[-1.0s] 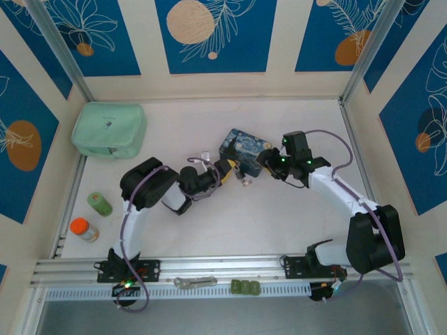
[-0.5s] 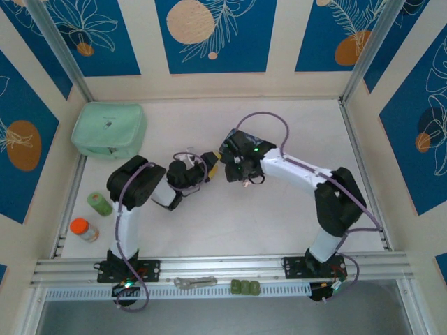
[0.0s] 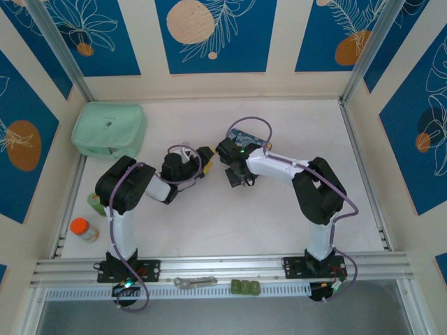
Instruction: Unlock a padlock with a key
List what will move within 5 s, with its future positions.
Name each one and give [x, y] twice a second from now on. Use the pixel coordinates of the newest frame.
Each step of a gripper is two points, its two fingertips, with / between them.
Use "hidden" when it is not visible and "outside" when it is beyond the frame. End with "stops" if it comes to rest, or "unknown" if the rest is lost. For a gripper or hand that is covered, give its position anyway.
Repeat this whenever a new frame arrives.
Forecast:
silver keys on a ring: [246, 182] [246, 182] [246, 182] [245, 182] [244, 181] hidden hidden hidden [231, 167] hidden [223, 192]
left gripper: [215, 150]/[212, 163] [216, 150]/[212, 162] [216, 149]/[213, 161] [217, 149]/[214, 160] [220, 148]/[215, 159] [223, 148]/[218, 157] [226, 147]/[220, 156] [223, 149]/[218, 159] [215, 150]/[211, 160] [201, 146]/[196, 156] [190, 147]/[181, 155]
right gripper: [237, 181]/[227, 160] [236, 181]/[226, 161] [235, 181]/[225, 161] [235, 181]/[225, 161] [236, 179]/[226, 159] [235, 176]/[224, 157] [234, 172]/[223, 155] [231, 167]/[224, 157] [228, 162]/[223, 156] [223, 169]/[219, 164] [219, 188]/[214, 179]

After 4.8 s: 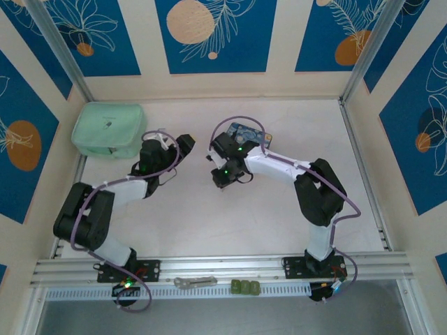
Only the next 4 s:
silver keys on a ring: [223, 186] [223, 200] stops
left gripper: [191, 144]/[184, 152] [187, 152]/[177, 159] [176, 151]/[164, 157] [166, 149]/[151, 156] [153, 148]/[129, 154] [149, 153]/[117, 162] [152, 166]/[116, 169] [156, 163]/[119, 164] [158, 160]/[121, 161]
right gripper: [220, 182]/[216, 176] [218, 197]/[212, 183] [220, 177]/[224, 164] [221, 158]/[236, 145] [264, 142]/[292, 137] [283, 142]/[317, 143] [274, 145]/[309, 146] [284, 141]/[320, 143] [286, 152]/[322, 155]

